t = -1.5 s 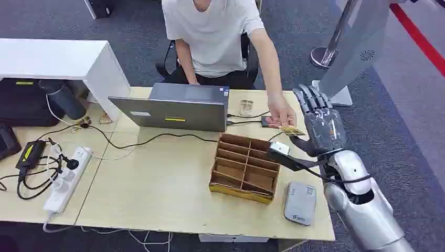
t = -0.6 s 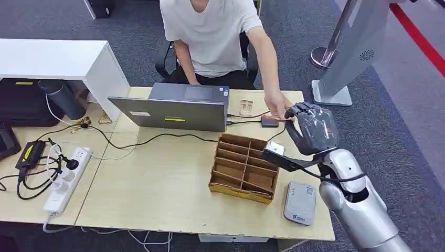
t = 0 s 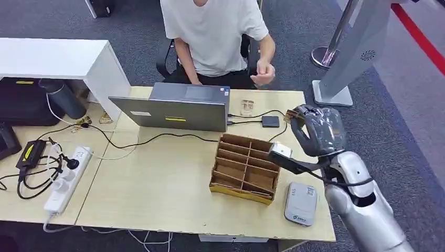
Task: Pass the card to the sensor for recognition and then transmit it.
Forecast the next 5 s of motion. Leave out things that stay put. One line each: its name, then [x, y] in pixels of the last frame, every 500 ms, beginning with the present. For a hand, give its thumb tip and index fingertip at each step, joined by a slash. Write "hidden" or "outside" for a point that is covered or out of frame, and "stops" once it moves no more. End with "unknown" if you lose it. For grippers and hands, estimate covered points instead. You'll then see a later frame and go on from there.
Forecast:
yellow printed card: [293, 115] [302, 139] [310, 164] [308, 184] [298, 198] [296, 199] [299, 152] [288, 86] [278, 78] [257, 100] [250, 109]
robot hand: [293, 120]/[293, 111] [302, 144]/[301, 136] [311, 168]/[309, 160] [309, 187]/[306, 180] [298, 201]/[296, 193] [296, 201]/[294, 193] [301, 155]/[301, 146] [287, 91]/[289, 80] [279, 85]/[282, 69] [273, 115]/[283, 71] [273, 145]/[291, 97]
human hand on the right: [259, 74]/[252, 78] [252, 79]/[249, 83] [245, 83]/[245, 88] [240, 86]/[243, 90] [239, 86]/[242, 90] [240, 86]/[243, 90] [242, 84]/[243, 88] [258, 76]/[252, 80] [271, 83]/[276, 89] [252, 98]/[257, 103] [241, 103]/[246, 108]

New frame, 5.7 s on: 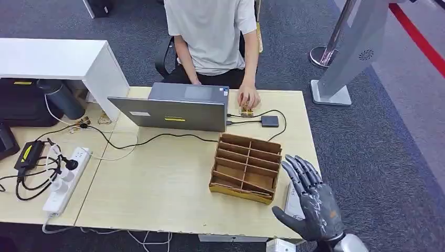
robot hand: [273, 208]/[282, 163] [264, 220]/[267, 175] [257, 217]/[259, 174] [250, 210]/[254, 167] [254, 205]/[258, 161] [261, 204]/[265, 162] [262, 209]/[267, 167] [261, 210]/[266, 167] [257, 210]/[262, 167] [254, 207]/[258, 173] [259, 199]/[259, 183]

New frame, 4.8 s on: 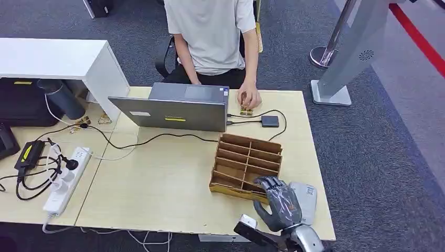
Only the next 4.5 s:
yellow printed card: [259, 194] [269, 196] [273, 188] [280, 146] [286, 86] [256, 93] [253, 98] [249, 104] [247, 108] [245, 107]
wooden desk organizer: [245, 168] [254, 177] stops
robot hand: [255, 202]/[256, 180] [264, 195]/[263, 187] [268, 184]/[268, 178] [274, 143]/[273, 136] [284, 81]/[284, 73] [275, 95]/[285, 61] outside outside outside outside
human hand on the right: [239, 102]/[243, 104] [239, 102]/[243, 104] [239, 97]/[244, 102] [266, 107]/[257, 111] [277, 93]/[282, 104] [264, 86]/[259, 94] [255, 94]/[255, 100] [247, 101]/[252, 107] [240, 107]/[250, 112] [239, 107]/[250, 112]

